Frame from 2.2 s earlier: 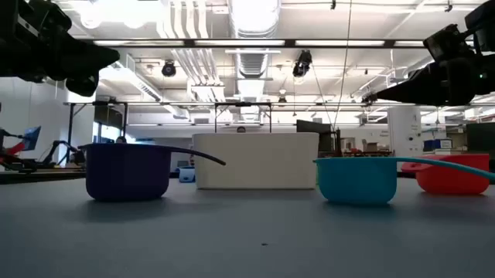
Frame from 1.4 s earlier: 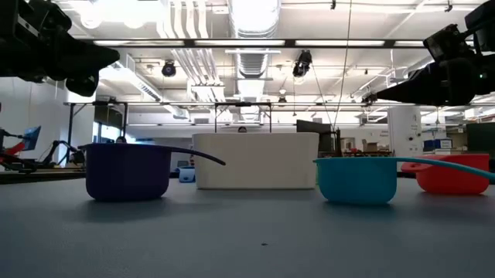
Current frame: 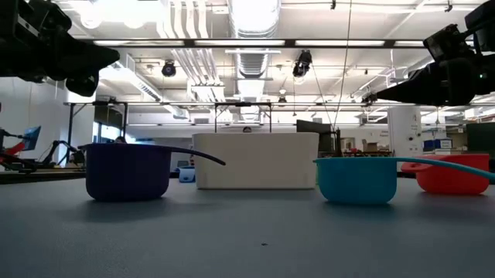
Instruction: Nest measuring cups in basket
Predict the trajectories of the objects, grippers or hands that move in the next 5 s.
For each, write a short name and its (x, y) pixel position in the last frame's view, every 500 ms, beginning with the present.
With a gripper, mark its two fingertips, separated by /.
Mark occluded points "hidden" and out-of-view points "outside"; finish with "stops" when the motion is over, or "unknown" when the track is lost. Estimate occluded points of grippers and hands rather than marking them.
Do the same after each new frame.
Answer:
robot's left gripper: (114, 47)/(114, 47) (116, 48)/(116, 48) outside outside (117, 6)/(117, 6) (117, 27)/(117, 27) (121, 26)/(121, 26) stops
robot's right gripper: (378, 115)/(378, 115) (374, 106)/(374, 106) (373, 103)/(373, 103) (370, 53)/(370, 53) (351, 60)/(351, 60) (344, 85)/(344, 85) (338, 73)/(338, 74) (386, 72)/(387, 73) outside outside outside

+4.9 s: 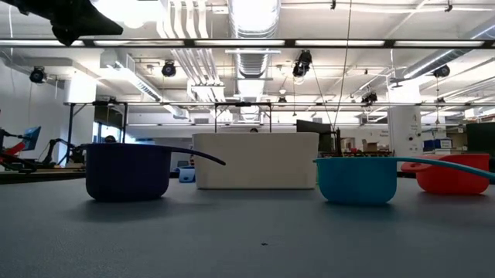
orange measuring cup: hidden hidden hidden hidden hidden hidden hidden hidden (454, 66) (335, 49) (261, 40)
robot's right gripper: outside outside outside outside outside outside outside outside outside (354, 50)/(363, 58) (289, 54)/(294, 62)

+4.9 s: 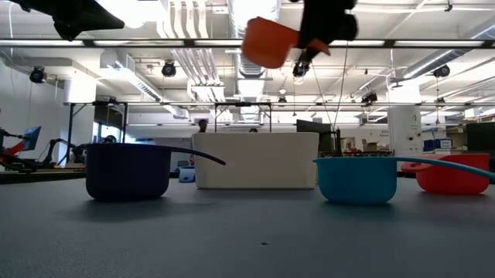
navy blue measuring cup: (133, 170) (133, 170) (133, 170) (133, 170) (133, 170) (134, 169) (140, 169) (146, 170) stops
orange measuring cup: (275, 42) (206, 32) (154, 36) (152, 64) (150, 93) (144, 117) (144, 133) (146, 145) (147, 160) (147, 164) (147, 164)
robot's left gripper: (123, 19)/(123, 19) (123, 18)/(123, 18) (123, 18)/(123, 18) (123, 18)/(123, 18) (123, 18)/(123, 18) (123, 18)/(123, 18) (123, 18)/(123, 18) (123, 18)/(123, 18) (123, 15)/(123, 15) (127, 2)/(127, 2) (131, 4)/(131, 4)
robot's right gripper: (299, 51)/(305, 60) (240, 48)/(241, 56) (199, 62)/(198, 71) (192, 86)/(194, 95) (199, 110)/(201, 116) (196, 123)/(199, 128) (193, 130)/(196, 134) (187, 126)/(190, 132) (206, 85)/(206, 96) (246, 43)/(247, 54) (309, 63)/(314, 79)

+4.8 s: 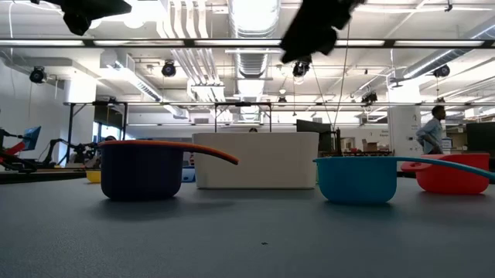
red measuring cup: (450, 173) (450, 173) (450, 173) (450, 173) (454, 173) (456, 172) (444, 159) (396, 100) (323, 80) (265, 68) (214, 54)
robot's right gripper: (281, 50)/(282, 63) (374, 93)/(389, 110) (413, 128)/(436, 134) (403, 155)/(424, 153) (407, 164)/(432, 161) (419, 168)/(426, 167) (427, 162)/(427, 162) (369, 91)/(369, 91) (307, 68)/(307, 68) (244, 52)/(244, 52) (217, 53)/(217, 53)

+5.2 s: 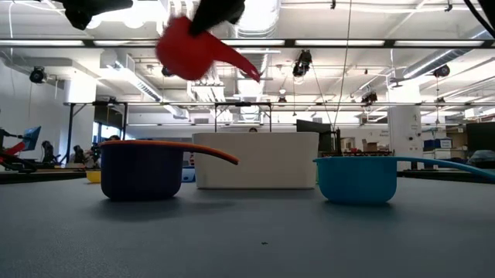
red measuring cup: (194, 51) (162, 86) (158, 97) (157, 115) (147, 157) stops
robot's right gripper: (192, 38)/(192, 38) (163, 72)/(163, 72) (159, 83)/(159, 83) (159, 98)/(159, 98) (159, 97)/(159, 99) (205, 56)/(204, 57) (273, 60)/(273, 61) (347, 99)/(347, 101) (366, 98)/(366, 99) (391, 118)/(390, 131) (420, 127)/(414, 144)

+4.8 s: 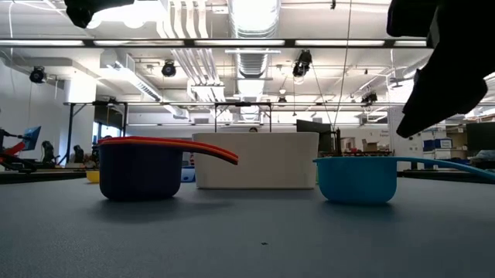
teal measuring cup: (369, 178) (369, 178) (369, 178) (369, 178) (368, 178) (367, 178) (355, 165) (315, 122) (253, 84) (201, 90) (166, 105)
robot's right gripper: (407, 115)/(402, 135) (420, 144)/(413, 153) (417, 149)/(413, 154) (415, 149)/(409, 155) (419, 164)/(413, 168) (420, 178)/(416, 178) (417, 169)/(413, 171) (355, 128)/(354, 136) (287, 63)/(286, 77) (238, 88)/(238, 96) (205, 106)/(206, 111)

